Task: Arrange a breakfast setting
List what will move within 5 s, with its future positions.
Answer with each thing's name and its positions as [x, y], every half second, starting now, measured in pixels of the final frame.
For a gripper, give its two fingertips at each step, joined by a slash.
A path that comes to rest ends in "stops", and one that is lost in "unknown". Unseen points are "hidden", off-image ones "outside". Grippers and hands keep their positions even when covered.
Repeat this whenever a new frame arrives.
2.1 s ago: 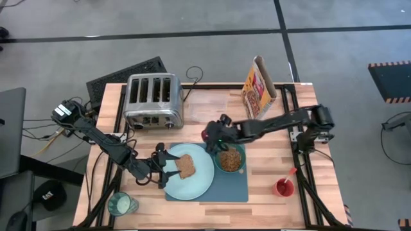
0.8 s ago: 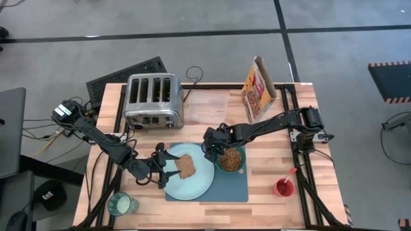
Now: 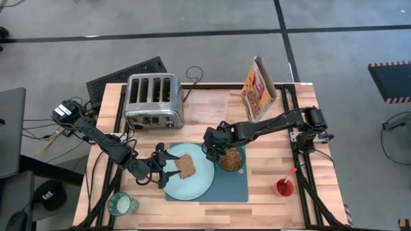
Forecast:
robot's left gripper: [180, 159]/[181, 171] [181, 161]/[181, 173] [182, 167]/[181, 180] [182, 168]/[181, 180] [184, 164]/[183, 177] stops
robot's right gripper: [207, 150]/[213, 138] [219, 159]/[222, 145] [235, 168]/[240, 153] [263, 163]/[272, 151] [285, 162]/[294, 153] [290, 171]/[299, 160] [286, 178]/[292, 168] [287, 177]/[290, 171] [288, 175]/[289, 173] [291, 172]/[291, 172] [292, 172]/[292, 172]

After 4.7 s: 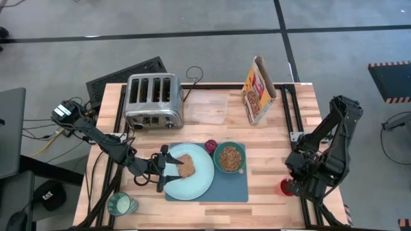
spoon with orange handle: hidden [288, 178] [285, 173] [261, 164] [234, 157] [212, 153] [198, 151] [195, 151] [191, 152] [189, 154] [187, 158]
robot's left gripper: [184, 164]/[183, 176] [184, 164]/[183, 176] [184, 164]/[183, 176] [184, 163]/[184, 175] [185, 159]/[185, 172] [184, 152]/[185, 165] [184, 147]/[185, 157] [185, 153]/[185, 154] [180, 151]/[180, 151] [175, 151]/[175, 151] [179, 154]/[179, 154]
robot's right gripper: [291, 172]/[291, 171] [293, 170]/[293, 170] [290, 164]/[290, 164] [275, 149]/[275, 148] [236, 147]/[236, 146] [216, 144]/[216, 144] [211, 148]/[211, 148] [208, 150]/[208, 149] [211, 151]/[210, 148] [206, 153]/[206, 141] [193, 160]/[193, 150]

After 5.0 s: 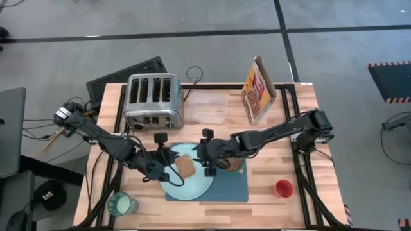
spoon with orange handle: [187, 158] [187, 159] [188, 157] [200, 150] [223, 145] [244, 149] [264, 153] [261, 154] [257, 155] [254, 157] [253, 160]
robot's left gripper: [179, 154]/[179, 154] [179, 153]/[179, 154] [179, 152]/[179, 154] [171, 144]/[173, 153] [169, 148]/[171, 156] stops
robot's right gripper: [193, 160]/[193, 150] [196, 160]/[196, 155] [196, 157]/[196, 156] [208, 156]/[208, 156] [242, 151]/[242, 151] [267, 155]/[267, 155] [266, 162]/[267, 162] [260, 161]/[260, 161] [257, 166]/[257, 166] [254, 168]/[255, 168] [252, 171]/[253, 171]

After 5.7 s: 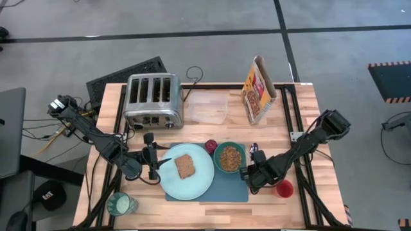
robot's left gripper: [170, 149]/[171, 158] [173, 159]/[172, 168] [179, 159]/[179, 159] [169, 148]/[169, 148] [158, 136]/[158, 136] [156, 133]/[156, 133] [157, 134]/[157, 134] [160, 143]/[160, 143] stops
robot's right gripper: [250, 170]/[255, 169] [243, 160]/[245, 156] [231, 147]/[231, 146] [241, 145]/[241, 145] [247, 142]/[247, 142] [249, 139]/[249, 139] [256, 132]/[256, 132] [257, 136]/[257, 135] stops

